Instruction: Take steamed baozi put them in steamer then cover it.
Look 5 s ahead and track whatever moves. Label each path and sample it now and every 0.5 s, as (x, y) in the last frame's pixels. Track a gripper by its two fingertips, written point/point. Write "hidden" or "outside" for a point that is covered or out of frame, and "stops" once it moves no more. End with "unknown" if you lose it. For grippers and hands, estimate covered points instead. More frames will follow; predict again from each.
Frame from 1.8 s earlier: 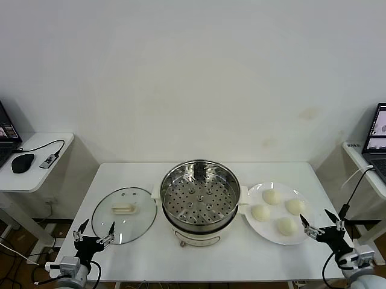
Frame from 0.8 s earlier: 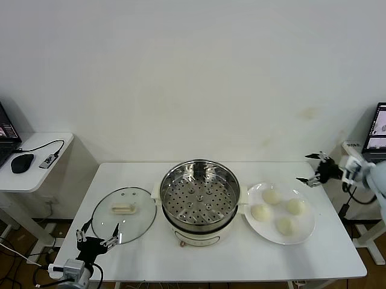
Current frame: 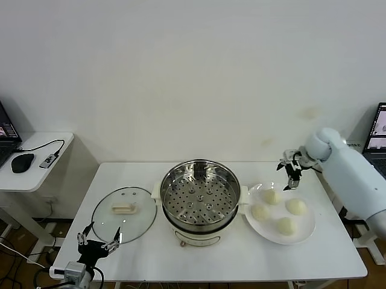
white steamed baozi: (271, 197) (271, 197) (271, 197) (271, 196) (274, 188) (259, 165) (227, 154) (206, 160) (200, 168) (199, 174) (199, 178)
robot's left gripper: (96, 221)/(122, 226) (99, 223)/(124, 229) (100, 224)/(125, 231) (100, 225)/(125, 231) (101, 224)/(126, 230) (97, 221)/(123, 227) (93, 223)/(119, 229) (92, 225)/(119, 231) (93, 227)/(119, 233) stops
robot's right gripper: (276, 176)/(282, 195) (271, 185)/(276, 203) (270, 187)/(274, 205) (271, 192)/(273, 202) (275, 183)/(276, 190) (248, 153)/(251, 161) (211, 153)/(218, 159) (196, 164)/(205, 166) (193, 171)/(202, 172) (195, 179)/(204, 181) (192, 181)/(206, 183)

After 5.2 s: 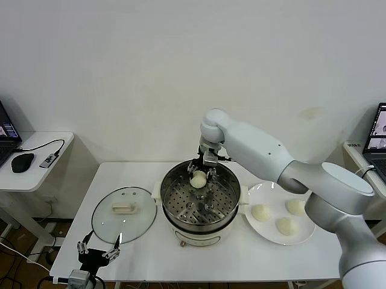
white steamed baozi: (261, 213) (261, 213) (261, 213) (261, 213) (261, 213) (261, 213) (259, 213) (259, 213) (261, 211) (247, 192) (233, 174)
robot's left gripper: (95, 230)/(121, 235) (97, 229)/(123, 235) (97, 228)/(123, 233) (96, 230)/(123, 235) (96, 234)/(122, 239) (98, 237)/(123, 242) (98, 238)/(123, 243) (98, 239)/(123, 243) (99, 238)/(124, 243) (99, 231)/(125, 235) (95, 225)/(122, 230)
robot's right gripper: (189, 179)/(208, 182) (199, 160)/(220, 172) (252, 153)/(263, 175) (269, 175)/(274, 197) (267, 194)/(270, 215) (262, 200)/(265, 220) (259, 205)/(263, 224) (258, 205)/(262, 223) (262, 204)/(264, 217) (263, 173)/(266, 186) (234, 161)/(237, 175)

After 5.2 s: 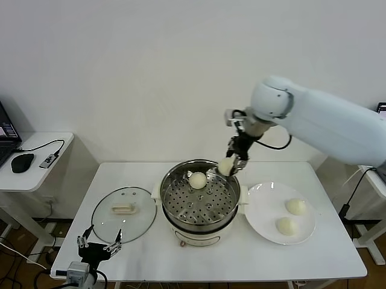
white steamed baozi: (227, 166) (202, 178) (183, 189) (177, 196) stops
robot's left gripper: (95, 224)/(122, 228) (97, 222)/(124, 226) (99, 223)/(125, 227) (99, 224)/(126, 228) (101, 224)/(127, 228) (101, 224)/(128, 228) (102, 226)/(128, 230) (102, 232)/(128, 237) (103, 236)/(129, 241) (104, 239)/(129, 244) (105, 240)/(130, 245)
robot's right gripper: (220, 164)/(223, 178) (191, 176)/(194, 190) (178, 188)/(180, 201) (175, 192)/(177, 206) (176, 188)/(179, 208) (195, 169)/(199, 191) (257, 168)/(263, 191) (288, 196)/(296, 219) (292, 212)/(300, 234) (285, 215)/(292, 236) (280, 214)/(287, 235)

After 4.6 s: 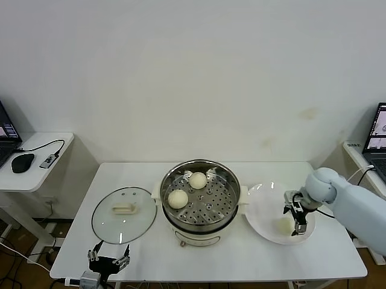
white steamed baozi: (286, 226) (286, 226) (287, 226) (290, 220) (277, 185) (235, 157) (210, 177) (203, 200) (201, 211) (200, 214) (198, 214)
robot's left gripper: (105, 240)/(130, 244) (105, 240)/(130, 245) (105, 240)/(130, 245) (105, 239)/(130, 243) (101, 233)/(126, 237) (95, 229)/(122, 232) (95, 228)/(123, 230) (96, 229)/(123, 232) (97, 229)/(125, 232) stops
robot's right gripper: (283, 215)/(290, 236) (281, 215)/(287, 236) (284, 219)/(290, 236) (287, 215)/(291, 228) (269, 174)/(274, 187) (224, 155)/(236, 166) (202, 180)/(217, 185) (194, 204)/(210, 205) (193, 215)/(209, 215) (189, 215)/(209, 216) (195, 181)/(219, 192)

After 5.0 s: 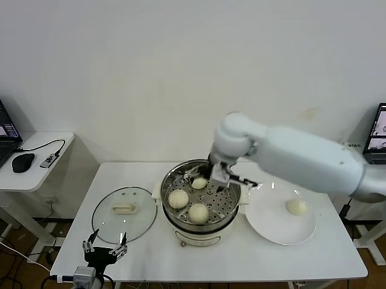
white steamed baozi: (296, 207) (296, 207) (296, 207) (296, 207) (296, 207) (296, 206) (296, 205) (294, 192) (264, 171) (231, 171) (219, 180)
robot's left gripper: (100, 228)/(127, 232) (103, 226)/(130, 230) (101, 228)/(128, 233) (103, 231)/(129, 236) (103, 233)/(129, 238) (103, 234)/(129, 239) (104, 234)/(130, 239) (105, 229)/(131, 234) (103, 220)/(130, 225) (101, 215)/(128, 220) (102, 214)/(129, 219)
robot's right gripper: (195, 181)/(219, 192) (257, 157)/(269, 179) (289, 172)/(295, 193) (291, 188)/(297, 207) (293, 197)/(300, 216) (293, 199)/(299, 218) (294, 201)/(298, 214) (293, 189)/(296, 200) (260, 165)/(263, 177) (227, 168)/(231, 180) (217, 178)/(220, 190)

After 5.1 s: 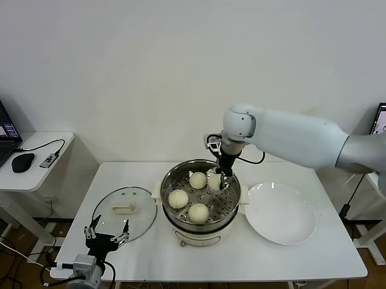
white steamed baozi: (217, 182) (218, 191) stops
robot's left gripper: (102, 214)/(129, 219) (103, 216)/(130, 220) (104, 216)/(131, 220) (103, 214)/(130, 218) (104, 215)/(131, 217) (103, 213)/(129, 214) (93, 199)/(118, 206) (103, 192)/(115, 205) (114, 195)/(120, 209) stops
robot's right gripper: (218, 180)/(220, 192) (219, 189)/(221, 200) (219, 185)/(222, 203) (223, 166)/(226, 187) (237, 121)/(227, 143) (270, 121)/(248, 132) (305, 168)/(282, 168) (318, 186)/(295, 184) (316, 195)/(293, 193) (316, 199)/(293, 196) (316, 201)/(292, 199)

